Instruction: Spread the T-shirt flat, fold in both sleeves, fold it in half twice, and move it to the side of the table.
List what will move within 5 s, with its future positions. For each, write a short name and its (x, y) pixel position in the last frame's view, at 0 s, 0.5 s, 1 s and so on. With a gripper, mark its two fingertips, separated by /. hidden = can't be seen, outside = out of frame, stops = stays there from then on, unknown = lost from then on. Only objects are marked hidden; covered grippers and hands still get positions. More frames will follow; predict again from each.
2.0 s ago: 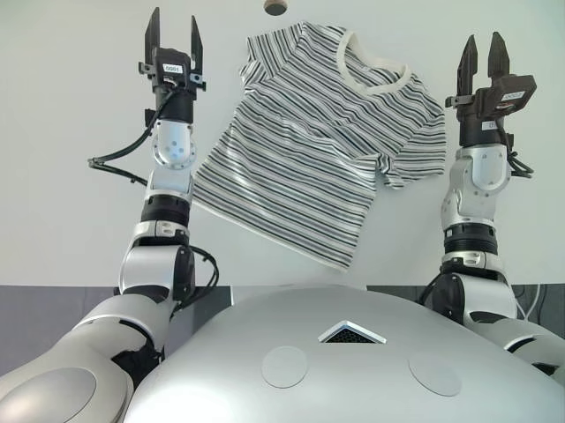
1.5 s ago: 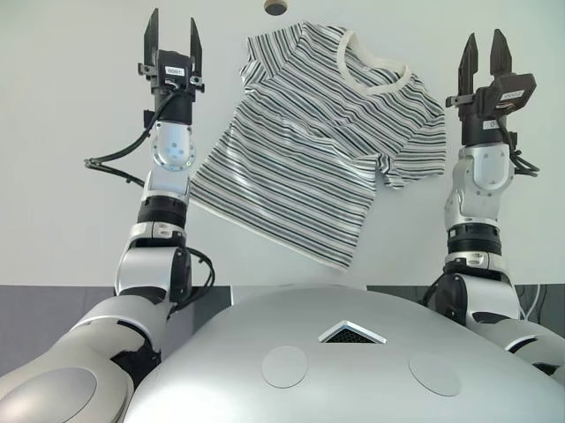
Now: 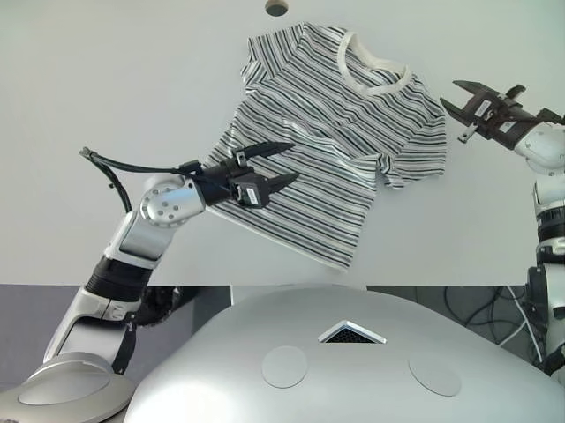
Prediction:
striped T-shirt: (320, 141) (318, 144) (325, 143) (326, 142) (325, 142) (325, 143) (328, 141) (359, 138) (368, 144) stops
left gripper: (295, 145)/(299, 174) (301, 190)/(302, 216) (320, 143)/(332, 173) (276, 104)/(294, 136) (231, 85)/(250, 118) (231, 91)/(248, 121) (231, 78)/(249, 109) (223, 45)/(247, 76) (205, 32)/(230, 54) (241, 66)/(250, 75) (261, 83)/(262, 87)
right gripper: (440, 98)/(452, 82) (429, 108)/(437, 92) (409, 81)/(416, 64) (403, 89)/(418, 69) (390, 142)/(405, 121) (356, 238)/(356, 218) (369, 243)/(367, 225) (434, 241)/(433, 224) (449, 239)/(450, 223) (469, 157)/(480, 137) (470, 120)/(487, 98)

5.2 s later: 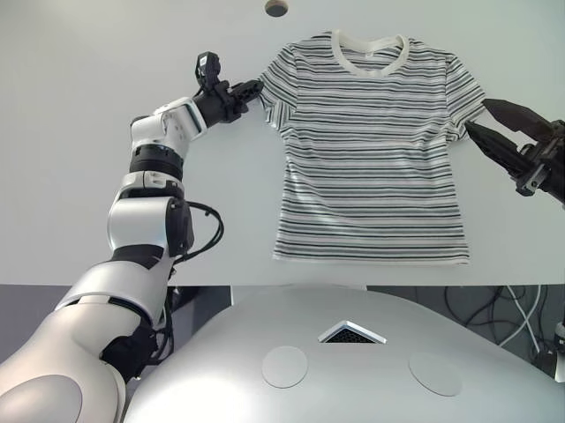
left gripper: (262, 82)/(263, 86) (281, 82)/(282, 85) (300, 81)/(301, 85) (329, 80)/(330, 85) (333, 81)/(334, 87) (309, 121)/(311, 129) (284, 161)/(288, 171) (287, 162)/(290, 171) (288, 159)/(291, 169) stops
right gripper: (464, 123)/(482, 101) (455, 128)/(471, 108) (445, 134)/(461, 114) (428, 140)/(444, 121) (429, 142)/(443, 126) (455, 138)/(468, 130) (481, 135)/(493, 133) (492, 103)/(494, 98) (482, 101)/(483, 96) (480, 98)/(480, 93) (461, 90)/(461, 85)

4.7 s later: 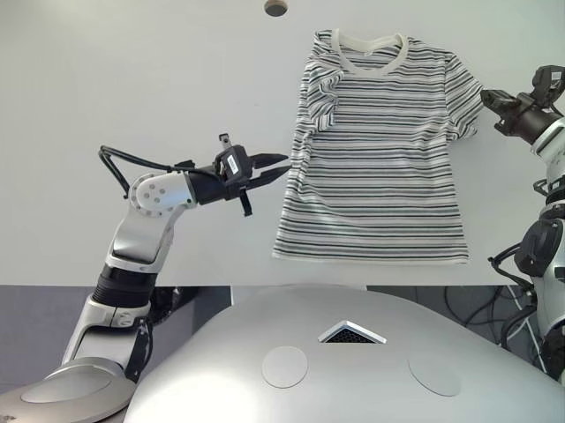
left gripper: (289, 157)/(292, 167) (293, 158)/(296, 168) (297, 159)/(300, 168) (299, 158)/(302, 168) (292, 139)/(295, 149) (261, 179)/(263, 188) (266, 180)/(269, 190) (270, 179)/(273, 188) (264, 175)/(266, 184) (261, 235)/(258, 244) (277, 247)/(271, 254)
right gripper: (481, 95)/(481, 91) (447, 86)/(448, 81) (414, 82)/(415, 78) (373, 94)/(386, 84) (416, 91)/(436, 77) (484, 124)/(508, 105) (472, 92)/(498, 75) (436, 100)/(457, 75) (454, 123)/(476, 99) (499, 152)/(520, 125) (483, 166)/(501, 136)

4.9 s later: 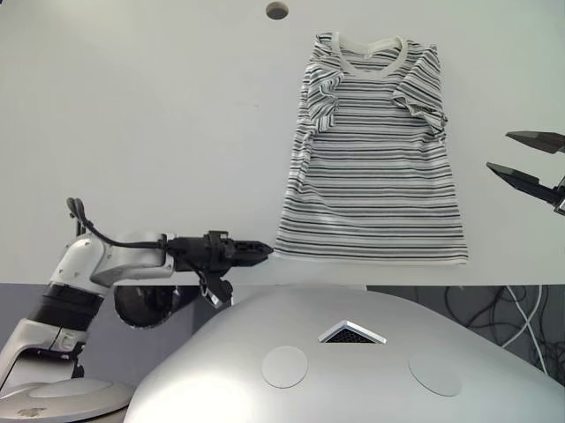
left gripper: (274, 250)/(268, 257) (289, 235)/(283, 239) (293, 230)/(287, 234) (294, 228)/(289, 231) (294, 225)/(290, 227) (292, 217)/(288, 220) (289, 208)/(286, 212) (288, 202)/(284, 207) (288, 203)/(284, 208) stops
right gripper: (486, 164)/(505, 134) (467, 174)/(484, 144) (480, 183)/(496, 160) (495, 211)/(508, 191) (479, 244)/(485, 224) (462, 243)/(468, 222) (465, 244)/(471, 224) (467, 261)/(470, 242) (452, 268)/(451, 251) (456, 256)/(452, 240) (450, 244)/(445, 236)

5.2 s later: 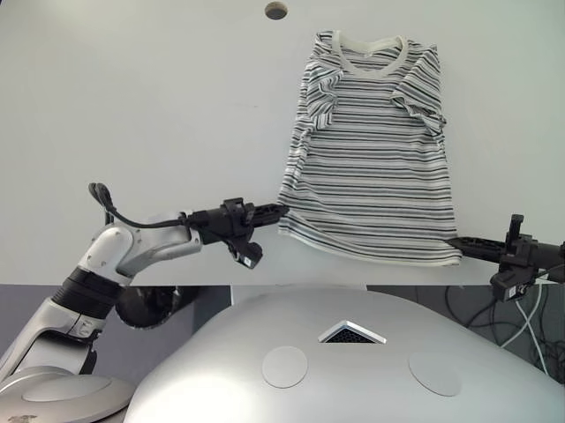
striped T-shirt: (370, 152) (367, 154) (352, 179) (335, 166) (326, 131) (331, 125) (358, 114) (401, 112) (401, 112) (401, 112) (406, 124)
left gripper: (290, 208)/(286, 211) (276, 217)/(273, 219) (246, 235)/(243, 238) (225, 190)/(222, 194) (222, 65)/(222, 72) (222, 58)/(231, 69) (198, 20)/(219, 37) (216, 6)/(242, 31) (236, 33)/(258, 60) (248, 45)/(268, 72) (249, 43)/(269, 71)
right gripper: (448, 243)/(445, 241) (436, 230)/(434, 227) (464, 205)/(463, 203) (460, 185)/(458, 182) (430, 101)/(428, 95) (409, 94)/(408, 85) (432, 89)/(432, 83) (484, 125)/(483, 117) (462, 132)/(464, 113) (427, 112)/(427, 93) (418, 118)/(415, 103)

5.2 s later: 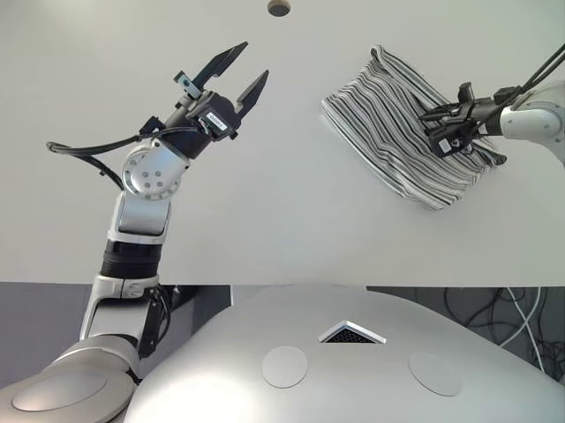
striped T-shirt: (409, 132) (333, 162) (318, 158) (316, 156) (319, 140) (318, 138) (315, 140) stops
left gripper: (247, 41)/(268, 70) (258, 52)/(274, 79) (295, 91)/(304, 116) (312, 180)/(314, 203) (287, 178)/(287, 197) (268, 178)/(265, 196) (253, 185)/(247, 203) (237, 192)/(230, 211) (242, 185)/(234, 205) (246, 178)/(239, 199) (250, 173)/(243, 195)
right gripper: (424, 131)/(419, 118) (333, 166)/(329, 154) (316, 94)/(321, 76) (338, 126)/(341, 106) (353, 140)/(353, 123) (358, 149)/(359, 133) (363, 160)/(365, 144) (367, 172)/(371, 154) (369, 174)/(372, 156) (370, 176)/(374, 159) (372, 178)/(375, 160)

